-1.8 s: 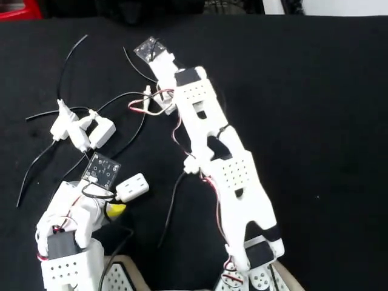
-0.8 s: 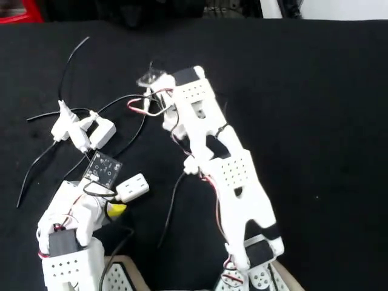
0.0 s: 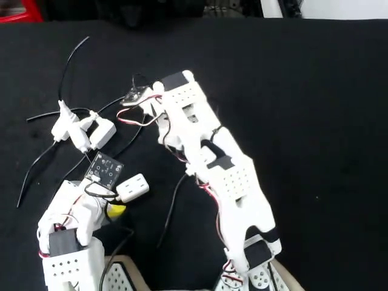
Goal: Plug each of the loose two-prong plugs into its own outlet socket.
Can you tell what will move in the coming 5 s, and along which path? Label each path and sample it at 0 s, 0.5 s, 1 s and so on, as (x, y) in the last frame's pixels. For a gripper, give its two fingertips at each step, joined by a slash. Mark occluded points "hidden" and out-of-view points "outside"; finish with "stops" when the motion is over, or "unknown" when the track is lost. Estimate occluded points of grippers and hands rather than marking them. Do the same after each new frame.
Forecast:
white two-prong plug with black cord: hidden hidden hidden hidden hidden hidden hidden (153, 151) (142, 157) (139, 162) (141, 163)
left gripper: (102, 196)/(126, 207) (102, 196)/(126, 207) (102, 196)/(126, 207) (102, 196)/(126, 207) (102, 196)/(126, 207) (102, 196)/(126, 207) (102, 196)/(126, 207) (99, 190)/(126, 201) (90, 173)/(128, 184) (90, 157)/(133, 161) (95, 146)/(132, 149)
right gripper: (170, 137)/(179, 132) (172, 137)/(181, 132) (174, 138)/(183, 132) (174, 137)/(183, 131) (171, 132)/(180, 127) (167, 134)/(176, 128) (159, 145)/(168, 138) (148, 154)/(157, 145) (134, 160)/(143, 149) (130, 164)/(137, 153) (134, 166)/(141, 156)

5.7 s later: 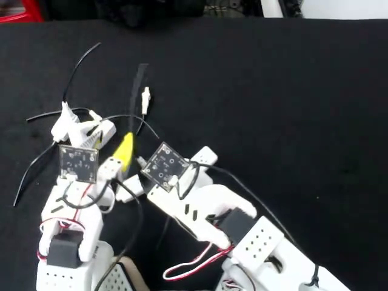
white two-prong plug with black cord: (143, 164) (150, 172) (156, 153) (153, 147) (144, 151) (155, 155) (144, 165) (136, 170) (133, 164) (137, 159) (137, 153)
left gripper: (102, 131)/(131, 133) (118, 145)/(149, 154) (94, 155)/(123, 157) (94, 153)/(121, 155) (108, 142)/(136, 148) (92, 145)/(124, 147) (75, 181)/(99, 184) (69, 196)/(90, 200) (70, 196)/(90, 200) (72, 196)/(92, 200) (79, 194)/(99, 199)
right gripper: (139, 169)/(147, 161) (145, 176)/(153, 168) (148, 152)/(158, 145) (144, 146)/(153, 138) (135, 150)/(143, 142) (146, 153)/(155, 146) (137, 166)/(145, 160) (131, 172)/(139, 166) (128, 166)/(137, 160) (131, 161)/(140, 154) (128, 151)/(139, 145)

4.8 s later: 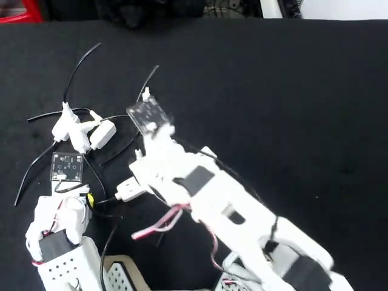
white two-prong plug with black cord: (139, 156) (137, 149) (146, 151) (150, 150) (152, 152) (152, 154) (150, 158) (141, 171) (138, 173) stops
left gripper: (73, 196)/(93, 200) (89, 185)/(110, 192) (109, 155)/(138, 158) (127, 144)/(146, 161) (120, 142)/(144, 152) (96, 157)/(118, 164) (75, 171)/(95, 175) (68, 183)/(87, 186) stops
right gripper: (133, 158)/(142, 151) (125, 145)/(137, 138) (134, 146)/(142, 139) (137, 145)/(146, 139) (140, 147)/(149, 141) (141, 149)/(149, 144) (140, 155)/(149, 149) (135, 172)/(143, 166) (133, 176)/(141, 170) stops

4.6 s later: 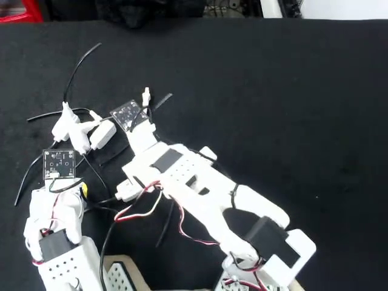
white two-prong plug with black cord: (138, 172) (137, 175) (137, 179) (137, 181) (139, 181) (139, 180) (138, 179) (124, 162) (82, 118) (80, 106) (80, 99)
white outlet socket with black cord: (132, 187) (131, 189) (131, 192) (131, 193) (131, 193) (131, 193) (131, 192) (130, 189) hidden hidden (82, 116)
left gripper: (67, 186)/(85, 188) (67, 186)/(85, 188) (67, 186)/(85, 188) (68, 186)/(87, 188) (81, 186)/(100, 190) (105, 187)/(123, 195) (123, 188)/(140, 201) (112, 171)/(129, 183) (72, 128)/(91, 136) (71, 119)/(92, 126) (93, 123)/(118, 131)
right gripper: (133, 175)/(141, 169) (132, 178)/(141, 172) (131, 182)/(142, 175) (150, 180)/(163, 171) (200, 168)/(216, 158) (232, 160)/(249, 152) (233, 162)/(250, 154) (233, 163)/(250, 154) (233, 164)/(250, 155) (233, 164)/(250, 155) (240, 163)/(257, 155)

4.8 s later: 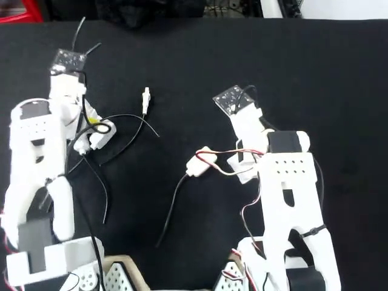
white two-prong plug with black cord: (79, 99) (82, 99) (84, 99) (84, 99) (84, 99) (87, 98) (91, 95) (93, 94) (93, 94) (88, 92) (83, 90)
white outlet socket with black cord: (82, 116) (83, 117) (83, 118) (84, 118) (84, 118) (86, 115) (89, 111) (89, 111) (89, 111) (87, 107) (86, 104)
white outlet socket with black cord: (201, 161) (201, 161) (201, 161) hidden hidden hidden hidden (127, 199) (122, 192) stops
left gripper: (71, 115)/(96, 121) (125, 135)/(150, 146) (179, 155)/(203, 171) (191, 155)/(213, 171) (189, 159)/(203, 173) (161, 182)/(174, 195) (125, 209)/(139, 222) (118, 195)/(136, 207) (105, 162)/(132, 170) (114, 151)/(133, 158) (122, 140)/(135, 145)
right gripper: (233, 164)/(250, 155) (251, 163)/(269, 155) (269, 161)/(287, 155) (273, 161)/(291, 155) (273, 161)/(291, 155) (270, 161)/(288, 155) (266, 161)/(284, 154) (252, 164)/(269, 156) stops

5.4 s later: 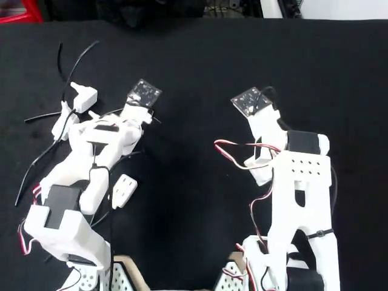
left gripper: (129, 131)/(136, 135) (147, 155)/(152, 161) (164, 180)/(168, 188) (156, 195)/(162, 203) (110, 195)/(120, 201) (82, 196)/(95, 201) (83, 199)/(96, 204) stops
right gripper: (250, 165)/(268, 157) (249, 171)/(265, 161) (248, 177)/(261, 164) (237, 184)/(247, 168) (213, 192)/(217, 172) (198, 197)/(198, 175) (196, 197)/(195, 177) (196, 195)/(194, 179) (198, 189)/(195, 178) (199, 189)/(195, 179) (200, 192)/(196, 181)

